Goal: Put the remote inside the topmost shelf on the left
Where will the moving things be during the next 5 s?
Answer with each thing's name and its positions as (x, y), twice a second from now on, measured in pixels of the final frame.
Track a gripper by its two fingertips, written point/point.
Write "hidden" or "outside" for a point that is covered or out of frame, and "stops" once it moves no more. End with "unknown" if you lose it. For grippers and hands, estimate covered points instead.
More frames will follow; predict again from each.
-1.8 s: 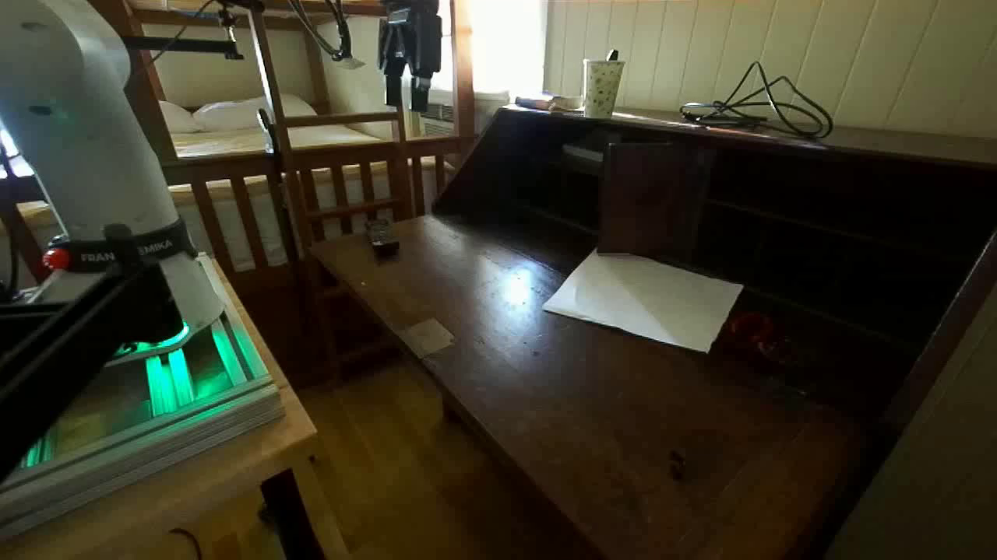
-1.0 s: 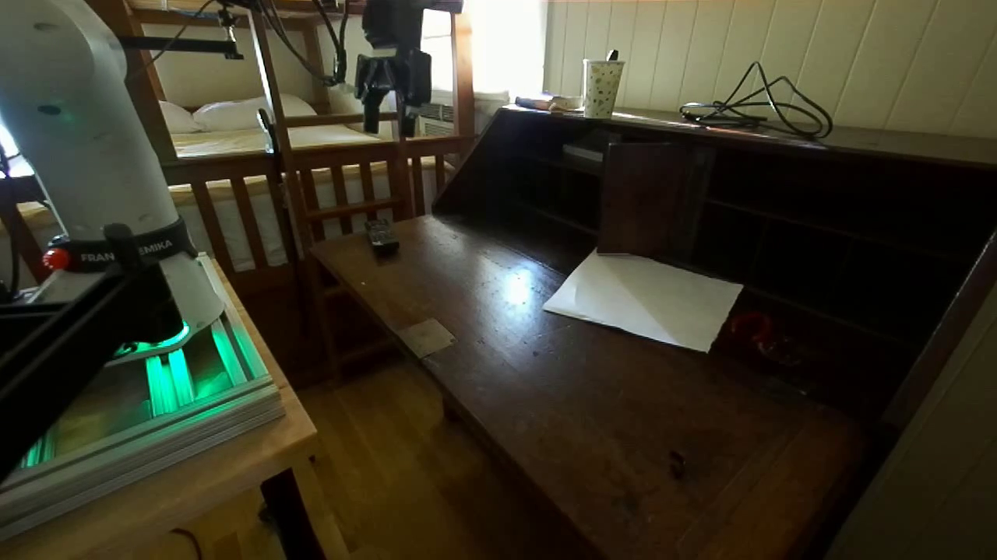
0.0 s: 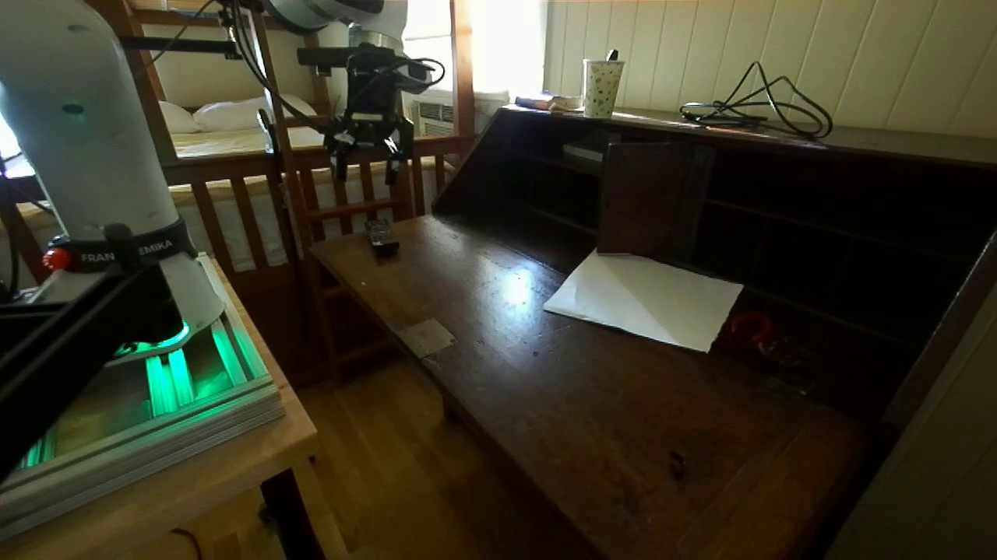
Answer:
gripper: (391, 184)/(346, 182) (394, 195)/(345, 202) (410, 192)/(363, 205) (420, 178)/(379, 193) (411, 217)/(370, 223) (408, 225)/(366, 230) (412, 222)/(372, 227) (412, 235)/(374, 240) (409, 242)/(371, 250) stops

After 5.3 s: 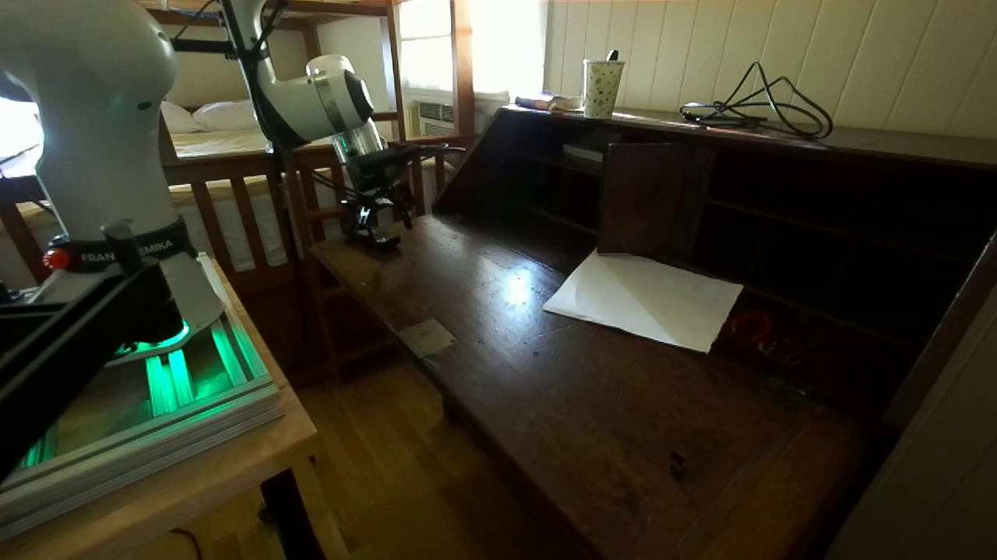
black remote control: (374, 236) (374, 236) (374, 236) (375, 236) (377, 236) (382, 233) (385, 222) (404, 227) (412, 231) (428, 222) (452, 188)
gripper: (409, 228)/(376, 243) (408, 225)/(378, 240) (406, 221)/(375, 237) (404, 231)/(372, 246) (399, 244)/(377, 254) (406, 240)/(385, 249) (405, 234)/(380, 241) (429, 248)/(402, 250) (423, 254)/(398, 251) (429, 251)/(405, 247) (455, 213)/(438, 207)

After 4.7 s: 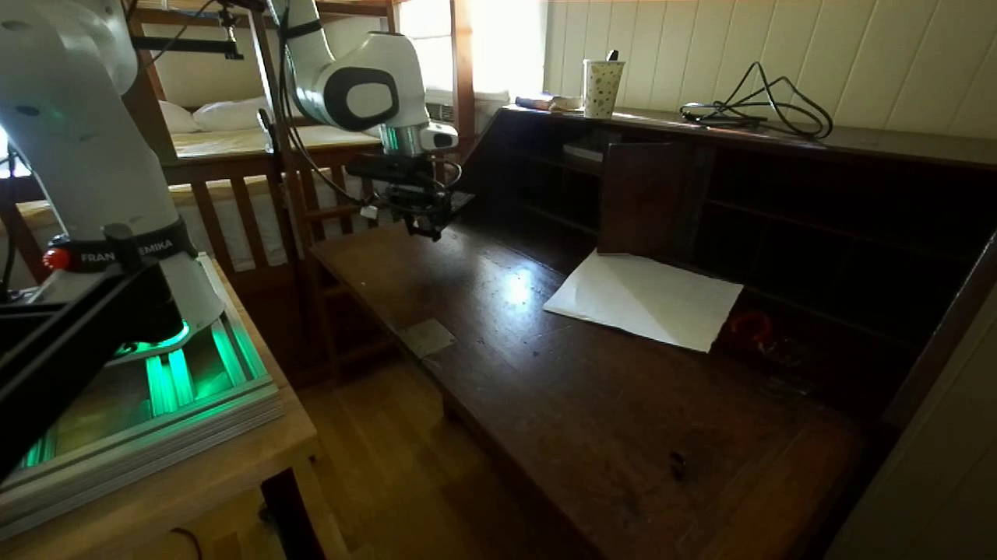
black remote control: (436, 218) (460, 174) (477, 142) (477, 142) (478, 142) (483, 136) (487, 130) (492, 124) (497, 128) (501, 126) (506, 125)
gripper: (437, 240)/(416, 235) (464, 202)/(448, 195) (463, 166)/(445, 161) (466, 166)/(452, 161) (463, 150)/(450, 149) (470, 138)/(457, 136) (469, 145)/(458, 142) (473, 132)/(462, 129) (480, 138)/(469, 136) (484, 136)/(472, 133) (495, 132)/(483, 130)

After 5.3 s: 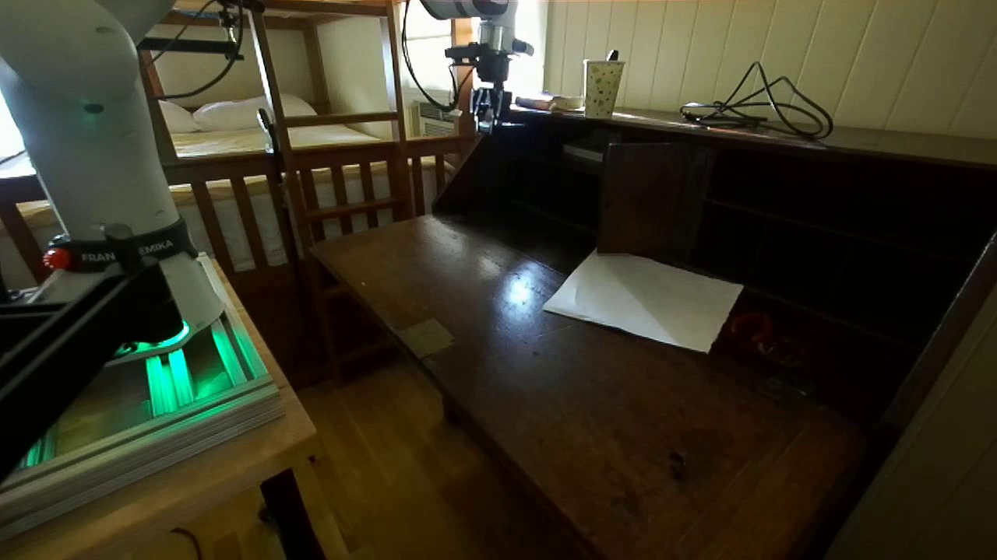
black remote control: (509, 126) (514, 128) (518, 129) (522, 131) (525, 135) (527, 138) stops
gripper: (495, 136)/(483, 134) (507, 146)/(495, 143) (511, 142)/(499, 140) (516, 143)/(504, 142) (520, 147)/(509, 145) (521, 149)/(509, 147) (522, 150)/(510, 148) (522, 149)/(510, 148) (522, 151)/(509, 149) (523, 154)/(510, 152) (527, 147)/(507, 144)

